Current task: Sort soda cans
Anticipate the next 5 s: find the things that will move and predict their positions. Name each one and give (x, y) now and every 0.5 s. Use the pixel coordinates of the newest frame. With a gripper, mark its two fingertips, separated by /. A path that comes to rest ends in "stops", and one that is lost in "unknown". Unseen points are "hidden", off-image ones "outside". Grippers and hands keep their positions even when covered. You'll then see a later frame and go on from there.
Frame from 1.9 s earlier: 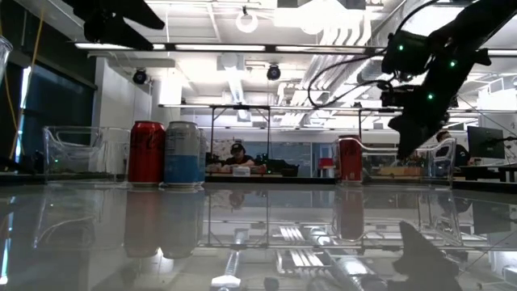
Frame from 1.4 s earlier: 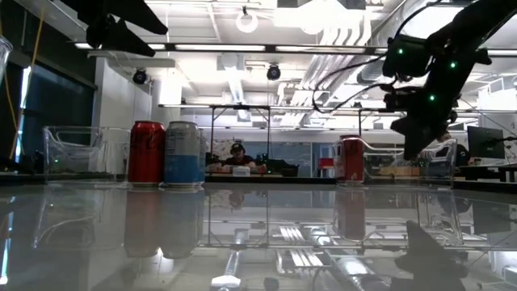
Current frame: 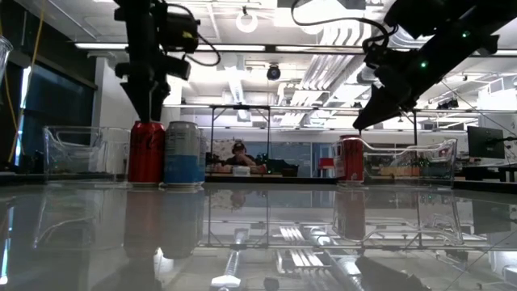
red cola can: (146, 154) (143, 150) (188, 123) (275, 129) (320, 149) (325, 153) stops
robot's left gripper: (157, 126)/(147, 125) (151, 140)/(142, 139) (163, 103)/(151, 87) (302, 107)/(294, 98) (318, 134)/(313, 137) (322, 126)/(315, 127) (315, 100)/(309, 98) (268, 95)/(265, 85) (244, 62)/(245, 49) (239, 72)/(240, 59) (239, 71)/(240, 58)
robot's right gripper: (354, 125)/(356, 126) (354, 124)/(356, 125) (362, 108)/(361, 112) (393, 44)/(390, 54) (409, 57)/(407, 66) (412, 65)/(409, 73) (396, 65)/(395, 72) (342, 97)/(343, 100) (316, 106)/(312, 112) (311, 126)/(309, 130) (315, 129)/(313, 133)

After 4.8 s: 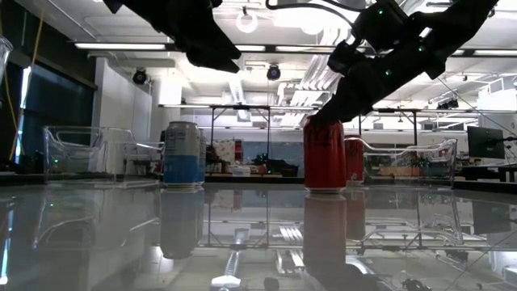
red cola can: (325, 154) (329, 154) (334, 145) (354, 110) (367, 106) (362, 129) (359, 147) (358, 155) stops
robot's right gripper: (315, 132)/(313, 135) (318, 119)/(317, 123) (319, 110)/(320, 113) (343, 72)/(349, 76) (358, 79)/(368, 81) (350, 107)/(360, 109) (345, 119)/(355, 123) (344, 131)/(353, 133) (343, 130)/(353, 133) (344, 120)/(354, 123) (343, 74)/(351, 80)

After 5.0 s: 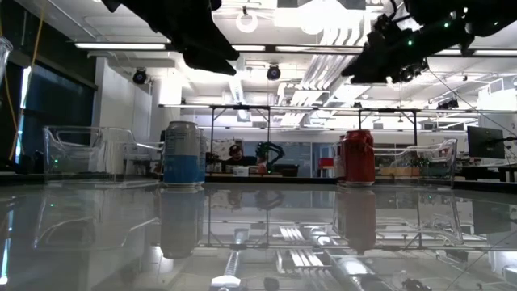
blue and white can: (182, 154) (182, 154) (182, 154) (182, 154) (182, 154) (184, 145) (196, 102) (169, 53) (131, 83) (93, 114) (74, 139)
robot's left gripper: (236, 75)/(238, 61) (238, 121)/(242, 106) (188, 96)/(203, 88) (169, 114)/(189, 109) (179, 133)/(200, 131) (183, 137)/(202, 134) (196, 96)/(211, 87) (170, 26)/(184, 23) (105, 59)/(126, 62) (77, 96)/(103, 99) (68, 120)/(96, 121)
robot's right gripper: (343, 74)/(351, 80) (327, 84)/(333, 91) (331, 93)/(336, 97) (330, 92)/(336, 96) (329, 91)/(336, 96) stops

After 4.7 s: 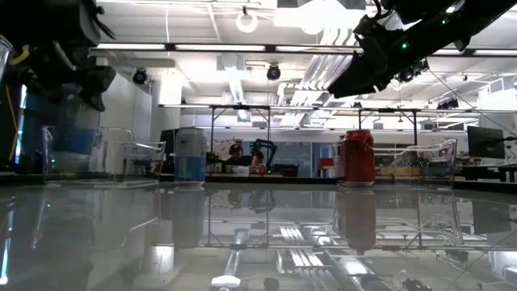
blue and white can: (78, 126) (74, 141) (75, 144) (77, 146) stops
robot's left gripper: (74, 106)/(100, 108) (68, 121)/(97, 122) (69, 122)/(99, 123) (71, 123)/(101, 123) (70, 129)/(100, 129) (72, 125)/(102, 125) (71, 126)/(101, 127) (73, 127)/(104, 127) (84, 100)/(114, 99) (190, 85)/(204, 77) (200, 121)/(214, 123)

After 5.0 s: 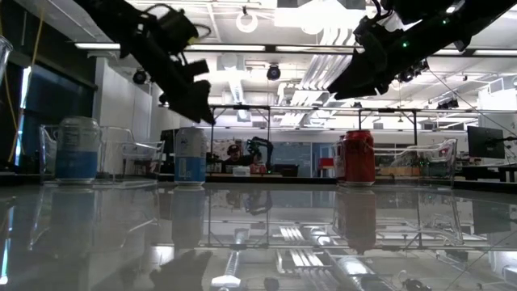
blue and white can: (190, 157) (189, 157) (186, 155) (190, 110) (149, 80) (115, 112) (114, 143) (114, 152) (115, 152) (113, 151) (110, 149)
robot's left gripper: (200, 121)/(214, 123) (185, 137)/(198, 140) (186, 136)/(196, 138) (188, 93)/(198, 92) (149, 60)/(162, 61) (115, 90)/(131, 92) (109, 107)/(126, 109) (110, 120)/(127, 120) (122, 105)/(137, 106) (115, 129)/(133, 132) (114, 133)/(128, 135)

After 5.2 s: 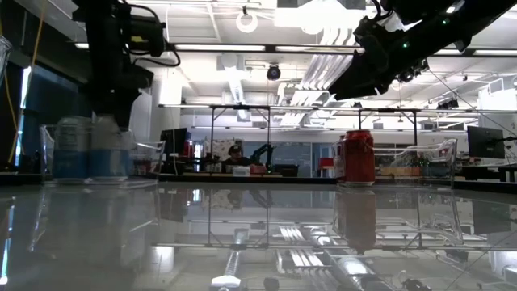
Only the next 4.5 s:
robot's left gripper: (110, 130)/(123, 131) (108, 129)/(122, 129) (110, 124)/(127, 122) (132, 55)/(146, 44) (156, 27)/outside (153, 29)/(146, 2) (144, 45)/(136, 21) (143, 63)/(133, 43) (138, 73)/(127, 60) (129, 79)/(128, 78)
robot's right gripper: (330, 90)/(335, 96) (330, 90)/(335, 96) (330, 90)/(335, 96) (344, 46)/(345, 60) outside/(395, 10) outside/(408, 30) (427, 10)/(419, 19) (420, 25)/(419, 26) (417, 39)/(417, 39) (418, 42)/(418, 42)

